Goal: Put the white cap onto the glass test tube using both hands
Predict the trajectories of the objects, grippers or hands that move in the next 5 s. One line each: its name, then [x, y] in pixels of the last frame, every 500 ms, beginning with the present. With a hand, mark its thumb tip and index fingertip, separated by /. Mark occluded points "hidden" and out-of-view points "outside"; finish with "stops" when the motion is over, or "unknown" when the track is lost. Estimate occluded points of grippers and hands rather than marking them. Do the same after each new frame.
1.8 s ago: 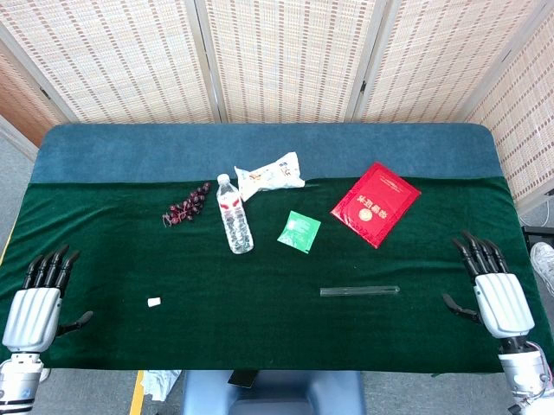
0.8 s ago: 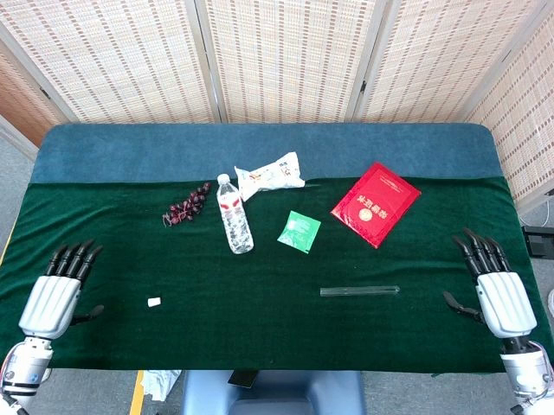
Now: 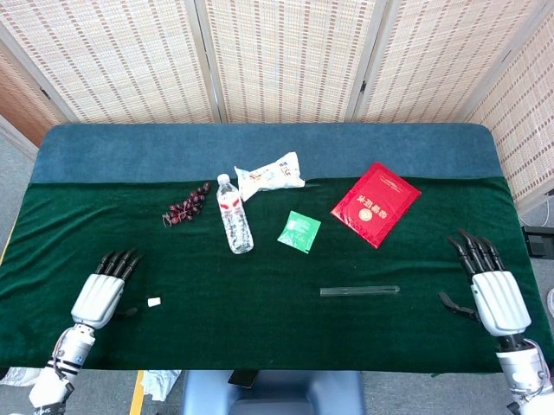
white cap: [154, 302] [154, 302] [157, 301] [164, 300] stops
left robot hand: [137, 310]/[143, 255] [141, 305]/[148, 252] [150, 302]/[158, 249] [157, 299]/[166, 249] [161, 296]/[172, 243] [163, 305]/[173, 263] [167, 307]/[172, 281] [168, 306]/[171, 291] [166, 305]/[169, 295] stops
right robot hand: [440, 293]/[448, 237] [440, 293]/[449, 238] [442, 293]/[452, 238] [447, 293]/[457, 239] [450, 293]/[461, 239] [446, 293]/[456, 238] [442, 293]/[451, 239] stops

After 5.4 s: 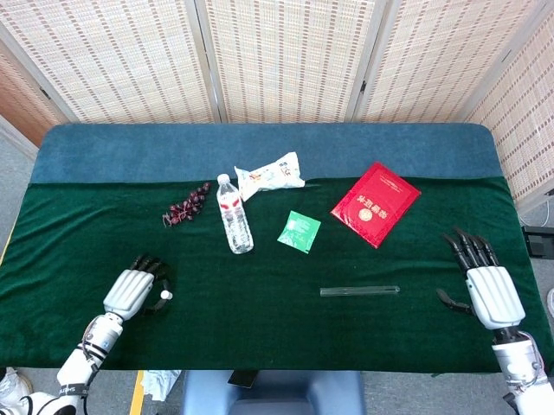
white cap: [166, 295] [158, 282] [156, 286] [156, 290] [155, 291] [155, 291] [153, 290] [152, 277] [163, 251] [187, 242] [204, 245]
glass test tube: [359, 290] [359, 290] [359, 290] [359, 290] [359, 290] [359, 290] [358, 289] [348, 282] [311, 264] [267, 255] [261, 253]
left robot hand: [164, 300]/[166, 290] [156, 287]/[156, 276] [154, 291]/[154, 281] [153, 295]/[154, 284] [153, 296]/[154, 285] [152, 297]/[153, 286] [150, 295]/[151, 284] [149, 282]/[150, 271] [160, 256]/[160, 244] [183, 248]/[184, 235] [200, 252]/[200, 238]
right robot hand: [437, 290]/[444, 235] [396, 286]/[392, 236] [369, 295]/[359, 265] [364, 297]/[360, 276] [361, 297]/[359, 280] [359, 296]/[357, 284] [357, 292]/[357, 284] [347, 285]/[347, 276] [310, 268]/[311, 258] [262, 260]/[263, 249] [255, 257]/[256, 247]

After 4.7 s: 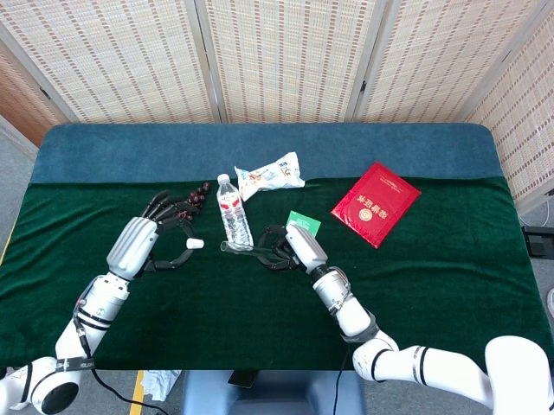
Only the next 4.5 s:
white cap: [195, 244] [210, 246] [210, 247] [210, 248] [211, 248] [211, 248] [214, 252] [227, 272] [232, 285] [233, 283]
glass test tube: [265, 252] [259, 254] [258, 253] [257, 253] [255, 253] [253, 252] [255, 254] [266, 270] [268, 283] [268, 278]
left robot hand: [190, 250]/[190, 237] [206, 253]/[207, 239] [206, 254]/[207, 240] [205, 254]/[206, 241] [207, 254]/[207, 241] [207, 254]/[208, 241] [202, 257]/[204, 220] [185, 259]/[187, 205] [170, 260]/[170, 205] [164, 260]/[162, 206]
right robot hand: [259, 257]/[260, 246] [253, 258]/[253, 248] [251, 257]/[252, 247] [250, 257]/[251, 247] [249, 256]/[250, 247] [246, 256]/[248, 246] [252, 258]/[253, 248] [268, 275]/[268, 265] [272, 288]/[271, 275] [276, 288]/[271, 263]

